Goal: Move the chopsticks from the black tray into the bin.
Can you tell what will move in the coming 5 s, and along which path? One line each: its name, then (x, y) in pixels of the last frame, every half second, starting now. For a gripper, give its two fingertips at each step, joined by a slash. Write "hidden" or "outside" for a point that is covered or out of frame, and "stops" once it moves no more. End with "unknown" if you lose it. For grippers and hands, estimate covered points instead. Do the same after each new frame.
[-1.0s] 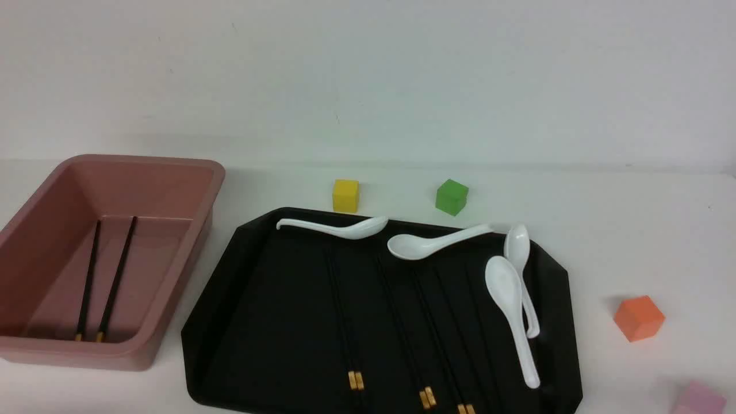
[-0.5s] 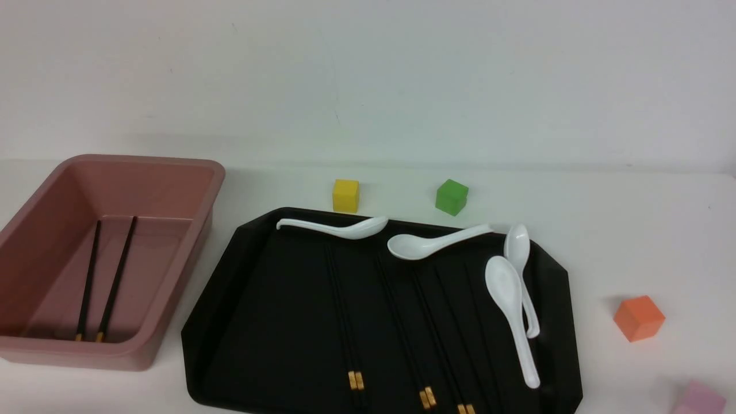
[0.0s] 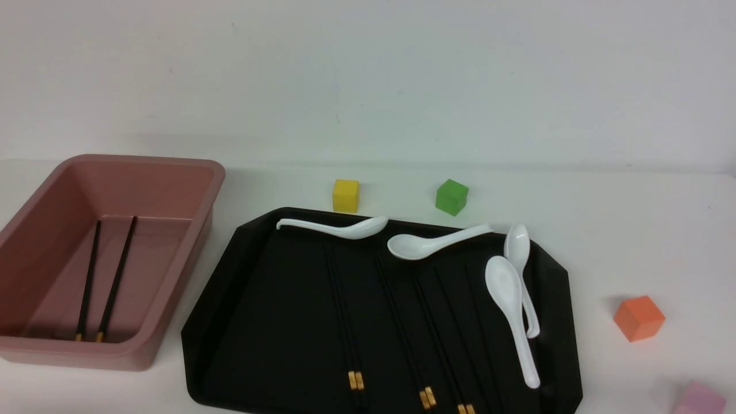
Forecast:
pair of black gold-banded chopsticks: (344, 324) (344, 324) (344, 324) (344, 324) (344, 324) (344, 324) (344, 324) (344, 324) (320, 311) (213, 221) (96, 224)
robot's left gripper: outside outside (23, 386)/(13, 378) (28, 315)/(28, 315) (164, 385)/(164, 385) (332, 363)/(341, 360) (336, 350)/(367, 341) (337, 364)/(360, 357) (340, 360)/(352, 357) (174, 216)/(190, 216) (78, 245)/(93, 243)

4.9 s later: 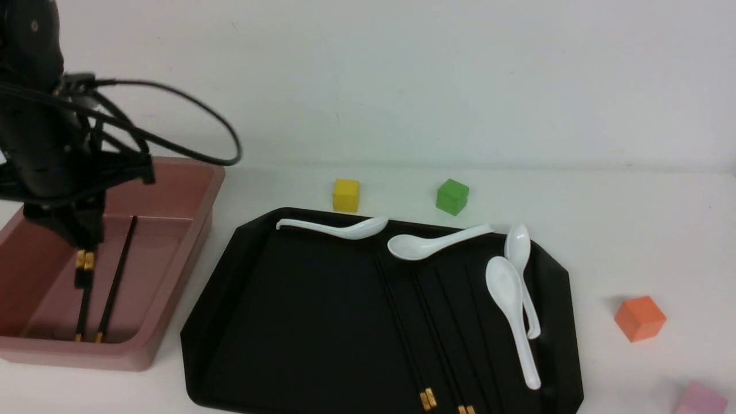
pair of black gold-banded chopsticks: (93, 215) (108, 258) (124, 276) (129, 270) stops
robot's left gripper: (80, 236)/(95, 234) (95, 282)/(109, 280) (80, 289)/(108, 286) (86, 232)/(87, 232) (36, 271)/(36, 271) outside outside (10, 404)/(10, 404) outside stops

